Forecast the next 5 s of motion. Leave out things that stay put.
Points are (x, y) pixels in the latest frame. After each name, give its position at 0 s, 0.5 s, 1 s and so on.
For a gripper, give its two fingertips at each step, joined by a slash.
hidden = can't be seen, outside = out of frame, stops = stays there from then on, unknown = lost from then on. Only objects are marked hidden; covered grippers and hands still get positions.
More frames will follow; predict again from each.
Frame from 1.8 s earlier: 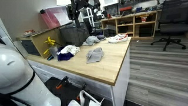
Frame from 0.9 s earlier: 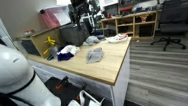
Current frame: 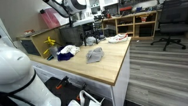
grey cloth: (95, 55) (95, 55) (95, 55) (95, 55) (95, 55) (94, 53) (92, 51) (85, 50) (81, 48) (81, 42) (81, 36)
gripper: (97, 44)/(87, 46) (96, 52)/(87, 53) (95, 57)/(86, 57) (92, 59)/(87, 60) (90, 59)/(89, 60) (88, 54)/(88, 54) (82, 43)/(82, 43) (73, 38)/(73, 38) (71, 30)/(71, 30) (73, 22)/(73, 22) (74, 16)/(74, 16)

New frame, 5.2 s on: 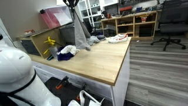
grey cloth: (81, 34) (84, 32) (93, 37) (95, 43) (93, 49) (91, 50) (91, 51) (91, 52) (91, 53) (92, 55) (93, 55)
gripper: (73, 12)/(73, 12) (77, 7)/(76, 7) (86, 15)/(86, 15) (89, 22)/(89, 22) (82, 31)/(82, 31) (79, 37)/(79, 37) (78, 39)/(78, 39) (81, 39)/(80, 39) (86, 34)/(81, 36) (98, 32)/(90, 35) (101, 43)/(93, 44)

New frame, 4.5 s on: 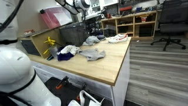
grey cloth: (93, 55) (93, 55) (93, 55) (93, 55) (93, 54) (92, 54) (94, 57) (97, 60) stops
gripper: (99, 33)/(91, 35) (101, 44)/(93, 45) (101, 51)/(93, 52) (99, 55)/(95, 55) (98, 55)/(98, 55) (98, 56)/(98, 56) (102, 59)/(102, 59) (103, 58)/(99, 58) (102, 51)/(93, 53) (98, 49)/(89, 51) (97, 50)/(89, 51)

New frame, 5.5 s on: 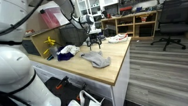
grey cloth: (97, 59) (97, 59) (97, 59) (97, 59) (97, 58) (98, 55) stops
gripper: (100, 49)/(91, 50) (103, 50)/(95, 51) (102, 52)/(98, 53) (101, 52)/(100, 52) (99, 46)/(99, 47) (97, 34)/(97, 34) (99, 31)/(95, 33) (97, 33)/(90, 37) (93, 38)/(86, 41) (92, 47)/(84, 51) (90, 54)/(82, 58)

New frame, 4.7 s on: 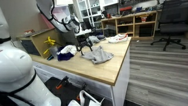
grey cloth: (98, 55) (98, 55) (98, 55) (98, 55) (98, 55) (98, 55) (97, 55) (96, 55) (95, 55) stops
gripper: (92, 51)/(83, 55) (88, 55)/(80, 57) (86, 53)/(78, 54) (87, 54)/(79, 54) (84, 54)/(79, 53) (82, 54)/(82, 54) (80, 53)/(79, 53) (75, 51)/(75, 51) (74, 49)/(73, 49) (75, 47)/(74, 46) (79, 44)/(75, 42)

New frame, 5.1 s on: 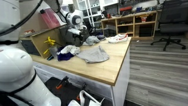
gripper: (81, 43)/(75, 41) (91, 45)/(87, 44) (95, 46)/(95, 46) (99, 49)/(99, 49) (101, 51)/(101, 51) (102, 53)/(102, 53) (104, 52)/(104, 52) (111, 51)/(111, 51) (114, 49)/(114, 49) (103, 50)/(103, 50) (103, 53)/(103, 53)

